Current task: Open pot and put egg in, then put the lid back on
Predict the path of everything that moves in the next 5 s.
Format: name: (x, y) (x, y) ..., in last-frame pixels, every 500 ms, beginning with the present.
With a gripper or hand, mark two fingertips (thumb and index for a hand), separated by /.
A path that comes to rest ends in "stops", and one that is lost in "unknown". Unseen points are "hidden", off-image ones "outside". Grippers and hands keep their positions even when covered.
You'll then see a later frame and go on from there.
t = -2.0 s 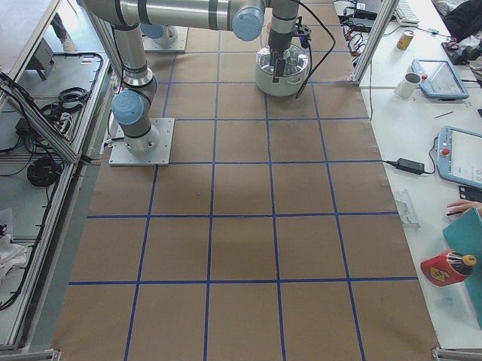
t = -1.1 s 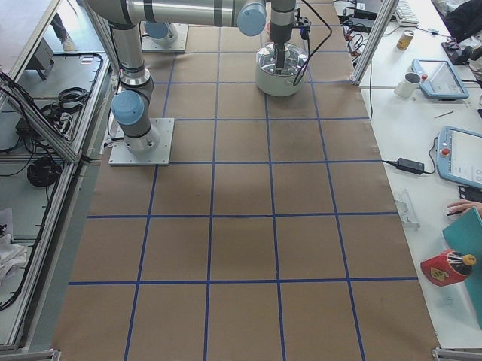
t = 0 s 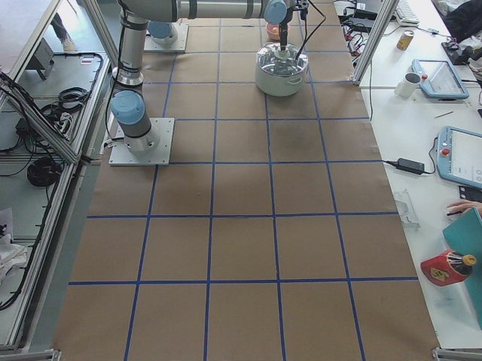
glass pot lid: (282, 59) (282, 59) (282, 57) (283, 55) (283, 53) (280, 50) (280, 63) (280, 75) (280, 79) stops
robot's left gripper: (273, 11)/(285, 17) (273, 14)/(287, 18) (274, 21)/(289, 24) (271, 26)/(286, 30) (270, 28)/(284, 32) (269, 30)/(283, 33) (270, 32)/(282, 35) (273, 35)/(282, 37) (274, 36)/(282, 37) (277, 32)/(284, 33) (282, 21)/(290, 21)
robot's right gripper: (283, 38)/(283, 51) (284, 43)/(284, 57) (284, 46)/(284, 59) (284, 51)/(284, 59) (284, 44)/(285, 52) (280, 41)/(282, 48) (280, 58)/(282, 66) (280, 68)/(283, 76) stops

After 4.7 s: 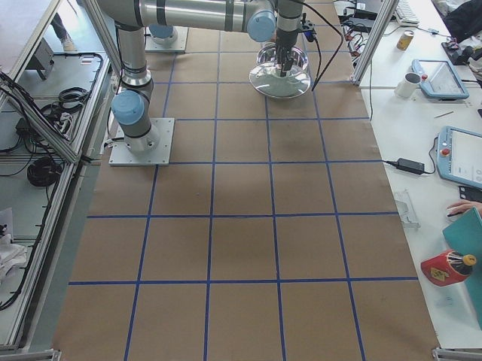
robot's left gripper: (278, 28)/(286, 29) (284, 21)/(292, 21) (291, 25)/(300, 24) (286, 47)/(296, 46) (283, 61)/(293, 61) (280, 67)/(289, 67) (276, 70)/(285, 71) (274, 69)/(287, 70) (273, 66)/(290, 67) (279, 52)/(297, 50) (281, 19)/(299, 17)

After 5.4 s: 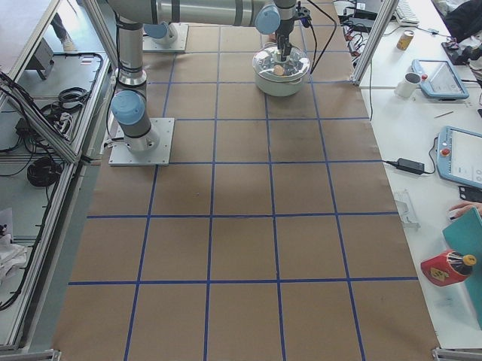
human hand: (453, 217)/(449, 210) (453, 217)/(449, 210) (453, 217)/(449, 210) (454, 216)/(450, 209) (458, 213)/(453, 207) (459, 213)/(453, 209) (459, 214)/(453, 210) (459, 214)/(453, 211) (458, 215)/(453, 211) (458, 215)/(453, 211) (465, 213)/(461, 209)

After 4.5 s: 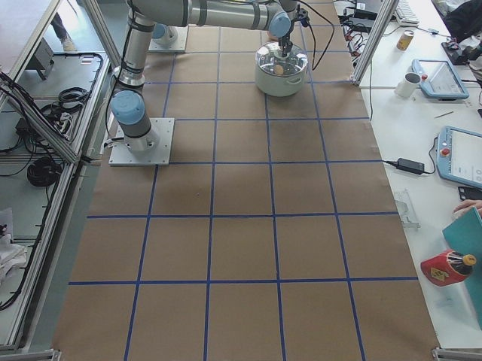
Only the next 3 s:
human hand: (458, 215)/(453, 211) (466, 213)/(462, 208) (474, 210)/(471, 205) (478, 209)/(475, 204) stops
robot's right gripper: (281, 51)/(285, 58) (283, 50)/(286, 57) (283, 51)/(286, 58) (277, 40)/(283, 53) (277, 44)/(281, 58) (281, 60)/(282, 75) (280, 66)/(280, 81)

